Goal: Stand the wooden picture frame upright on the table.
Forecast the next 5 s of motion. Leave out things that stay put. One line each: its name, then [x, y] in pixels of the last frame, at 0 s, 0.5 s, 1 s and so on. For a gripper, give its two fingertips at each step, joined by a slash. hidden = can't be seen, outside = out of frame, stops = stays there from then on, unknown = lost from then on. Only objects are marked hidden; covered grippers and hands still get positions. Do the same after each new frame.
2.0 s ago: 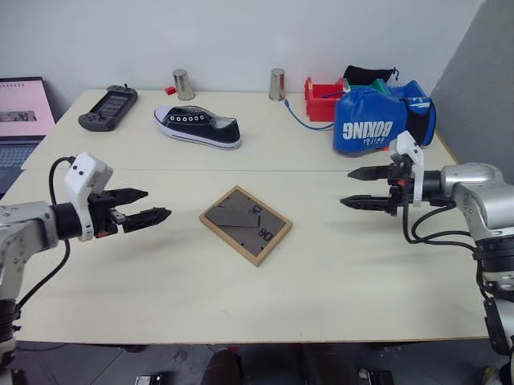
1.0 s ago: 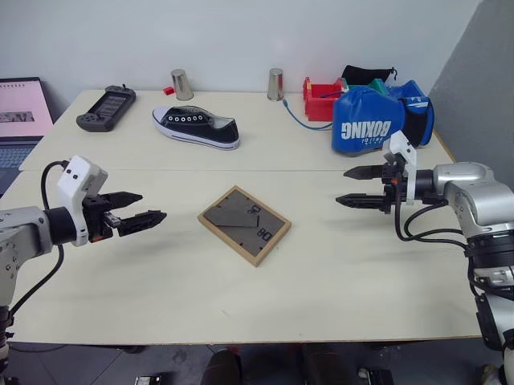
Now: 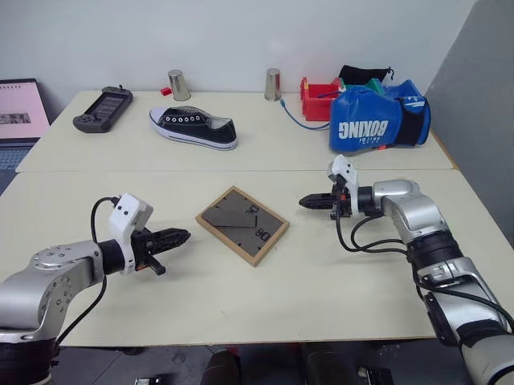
wooden picture frame: [244, 225] [244, 225] [244, 229] [249, 227] [248, 227] [243, 228] [239, 229] [239, 229] [240, 229] [251, 230] [257, 231]
left gripper: [188, 232]/[190, 234] [194, 225]/[197, 226] [205, 215]/[207, 217] [213, 212]/[216, 214] [210, 213]/[213, 215] [214, 207]/[216, 209] [218, 201]/[220, 203] [199, 214]/[202, 216] [214, 219]/[217, 221] [222, 223]/[224, 225] [225, 227]/[227, 229]
right gripper: [300, 201]/[299, 203] [285, 209]/[284, 211] [279, 228]/[278, 230] [282, 228]/[281, 231] [296, 228]/[294, 230] [281, 241]/[280, 243] [267, 253]/[266, 256] [288, 240]/[286, 242] [292, 236]/[291, 238] [297, 232]/[296, 235] [301, 230]/[300, 233]

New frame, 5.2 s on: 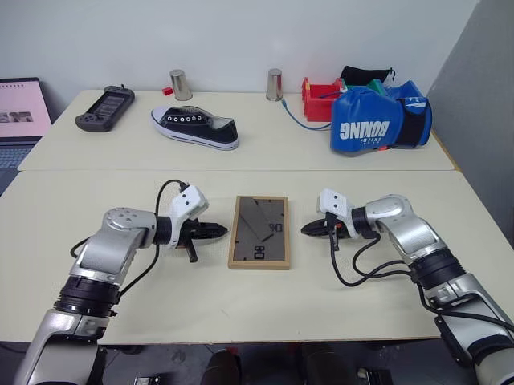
wooden picture frame: [259, 232] [259, 232] [259, 232] [259, 232] [260, 231] [261, 231] [259, 229] [252, 226] [248, 221] [250, 216] [249, 210]
left gripper: [226, 229]/[228, 230] [220, 226]/[222, 226] [221, 226]/[222, 225] [224, 230]/[226, 228] [229, 233]/[233, 230] [234, 235]/[239, 230] [237, 233]/[244, 227] [242, 235]/[247, 228] [247, 239]/[251, 233] stops
right gripper: [302, 229]/[301, 232] [308, 228]/[307, 230] [310, 228]/[308, 229] [312, 229]/[311, 231] [302, 233]/[300, 235] [291, 238]/[289, 240] [288, 238]/[287, 240] [278, 238]/[277, 241] [273, 234]/[272, 236] [273, 230]/[271, 233] [290, 228]/[288, 231]

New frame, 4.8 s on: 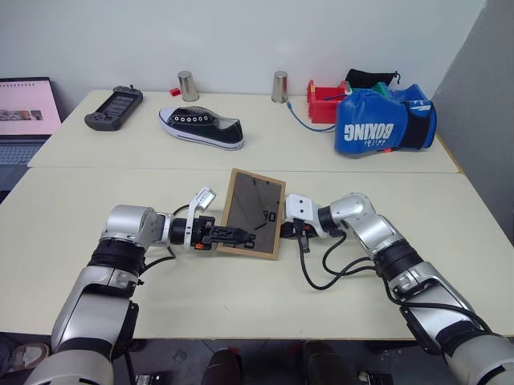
wooden picture frame: [252, 213] [245, 205] [251, 188] [251, 186] [248, 186] [247, 188] [251, 191] [255, 195] [263, 201] [267, 202] [270, 204]
left gripper: [252, 241]/[256, 237] [248, 233]/[251, 229] [260, 220]/[263, 215] [260, 218]/[263, 214] [258, 219]/[261, 214] [257, 221]/[260, 216] [259, 224]/[262, 219] [261, 227]/[264, 223] [267, 232]/[271, 228] [272, 231]/[276, 227] [276, 231]/[279, 227]
right gripper: [273, 230]/[271, 233] [315, 225]/[313, 228] [291, 168]/[289, 189] [261, 161]/[256, 184] [248, 162]/[243, 188] [259, 166]/[256, 197] [286, 170]/[284, 203] [312, 174]/[312, 209] [314, 172]/[316, 209] [295, 171]/[298, 200] [281, 174]/[285, 195]

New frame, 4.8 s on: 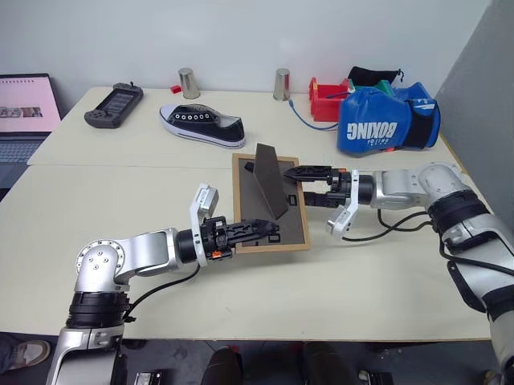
wooden picture frame: [270, 203] [271, 205] [270, 201] [269, 197] [269, 196] [270, 197] [276, 188] [285, 171] [281, 152] [263, 166] [251, 188]
left gripper: [276, 230]/[279, 226] [276, 233]/[279, 229] [275, 232]/[279, 225] [273, 230]/[278, 221] [273, 230]/[278, 221] [272, 232]/[278, 221] [262, 221]/[268, 210] [238, 199]/[244, 191] [217, 189]/[228, 186] [208, 189]/[228, 201] [205, 194]/[230, 215]
right gripper: [283, 174]/[287, 197] [279, 174]/[284, 192] [278, 175]/[282, 188] [277, 176]/[280, 184] [277, 177]/[280, 184] [277, 178]/[280, 185] [286, 171]/[288, 180] [302, 158]/[301, 170] [299, 149]/[295, 163] [279, 174]/[274, 184] [267, 197]/[261, 208]

